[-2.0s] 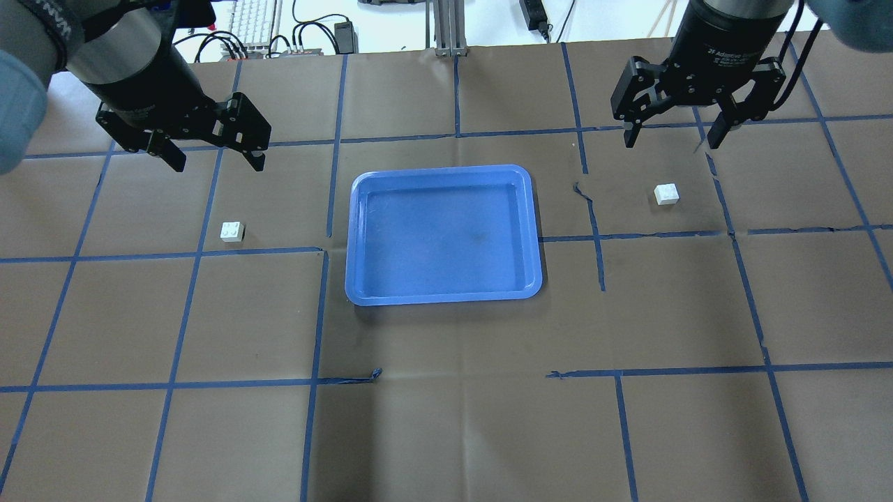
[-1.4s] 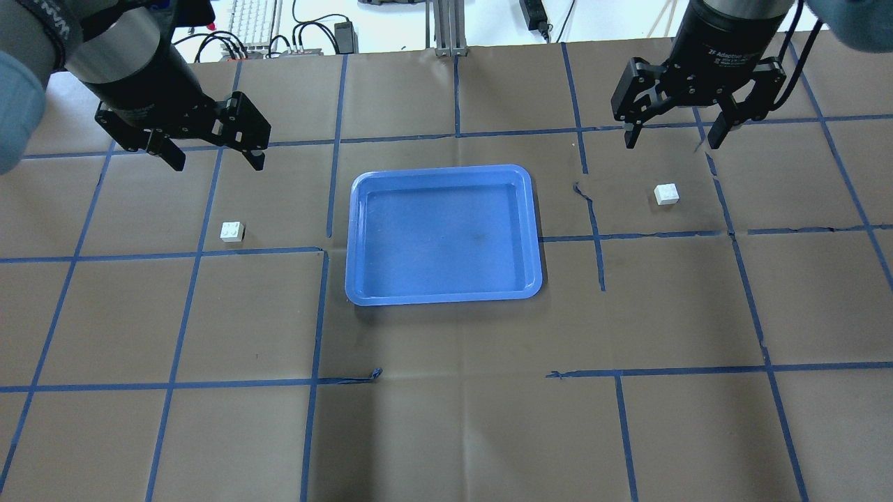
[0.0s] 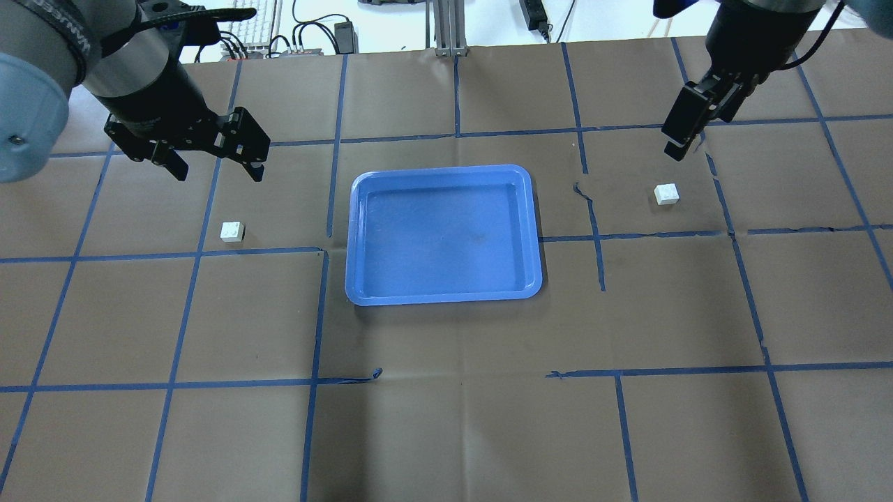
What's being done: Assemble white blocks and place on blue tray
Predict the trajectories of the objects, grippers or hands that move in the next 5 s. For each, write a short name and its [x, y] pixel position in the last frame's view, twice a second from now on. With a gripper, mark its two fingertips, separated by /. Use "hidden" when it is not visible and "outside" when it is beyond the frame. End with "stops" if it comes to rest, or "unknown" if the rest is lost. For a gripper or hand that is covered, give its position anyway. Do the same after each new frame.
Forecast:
white block: [232, 231] [232, 231] [232, 231] [232, 231] [232, 231] [230, 228] [232, 221] [264, 210] [329, 208] hidden [423, 231]
white block: [666, 194] [666, 194] [666, 194] [666, 194] [666, 194] [666, 194] [666, 194] [666, 194] [666, 194] [669, 192] [676, 176]
robot's left gripper: [190, 177]/[258, 177] [182, 171]/[240, 172] [196, 173]/[245, 175] [205, 202]/[250, 201] [215, 227]/[256, 226] [222, 234]/[246, 233] [222, 224]/[239, 224] [260, 210]/[277, 213] [337, 205]/[349, 216] [392, 211]/[396, 227] [425, 222]/[426, 239]
robot's right gripper: [672, 156]/[719, 121] [750, 148]/[759, 102] [773, 142]/[754, 94] [741, 156]/[722, 112] [702, 175]/[686, 133] [686, 191]/[670, 151] [677, 212]/[660, 172] [677, 214]/[661, 174] [672, 211]/[660, 182] [670, 202]/[664, 186] [681, 183]/[675, 167]

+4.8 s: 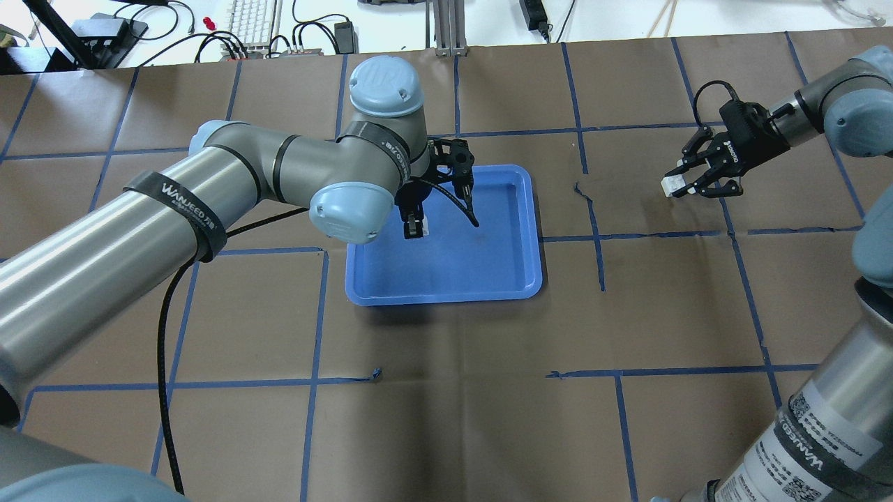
white block: [417, 226] [429, 238] hidden [437, 251] stops
white block: [673, 184] [680, 166] [664, 170] [637, 192] [594, 207] [539, 215] [485, 221] [466, 227] [462, 239] [456, 246] [455, 247]
robot's left gripper: [414, 217]/[416, 234] [430, 229]/[431, 245] [433, 237]/[435, 256] [437, 219]/[440, 260] [404, 199]/[409, 245] [323, 187]/[337, 238] [268, 190]/[311, 229] [217, 181]/[286, 195] [193, 161]/[267, 167] [185, 158]/[259, 164] [185, 157]/[260, 163]
robot's right gripper: [675, 194]/[669, 178] [685, 172]/[680, 155] [664, 179]/[662, 160] [630, 206]/[630, 186] [590, 225]/[589, 206] [534, 240]/[531, 221] [483, 232]/[481, 214] [461, 237]/[461, 220] [460, 249]/[460, 233] [453, 255]/[454, 239] [452, 256]/[453, 240]

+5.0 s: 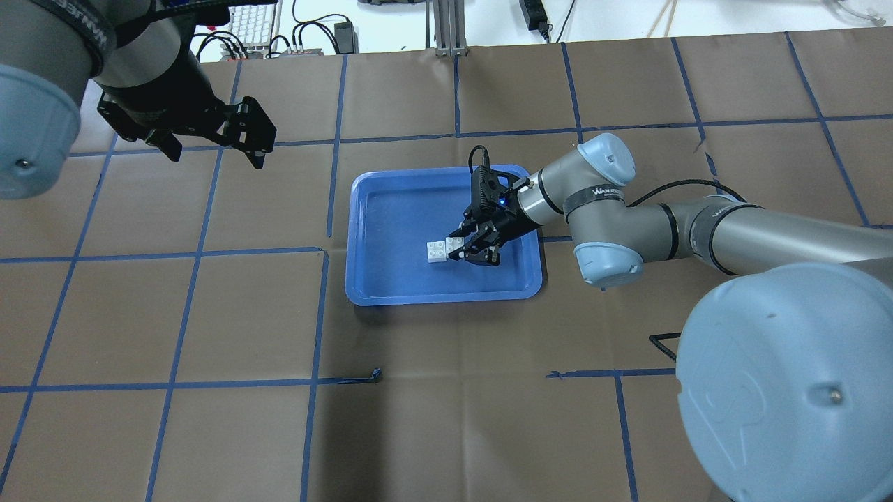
robot's left gripper: [185, 158]/[260, 163] [184, 157]/[259, 163] [182, 157]/[257, 163] [183, 157]/[258, 163] [181, 156]/[256, 162] [177, 156]/[252, 161] [176, 156]/[251, 161] [174, 155]/[249, 161] [166, 154]/[242, 158] stops

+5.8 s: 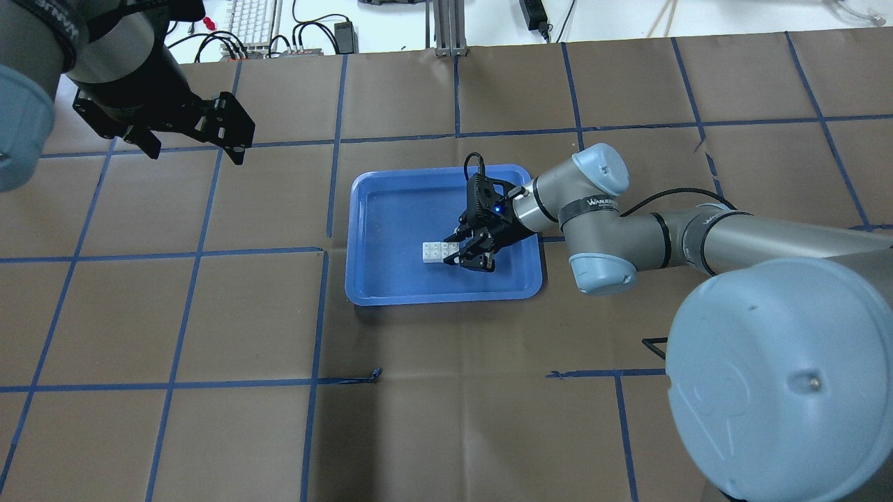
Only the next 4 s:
robot's right gripper: [448, 261]/[448, 245] [448, 261]/[448, 245] [449, 267]/[449, 238] [450, 258]/[453, 217] [456, 231]/[464, 190] [494, 220]/[512, 183] [549, 193]/[591, 174] [597, 167]/[660, 166] [624, 151]/[699, 154]

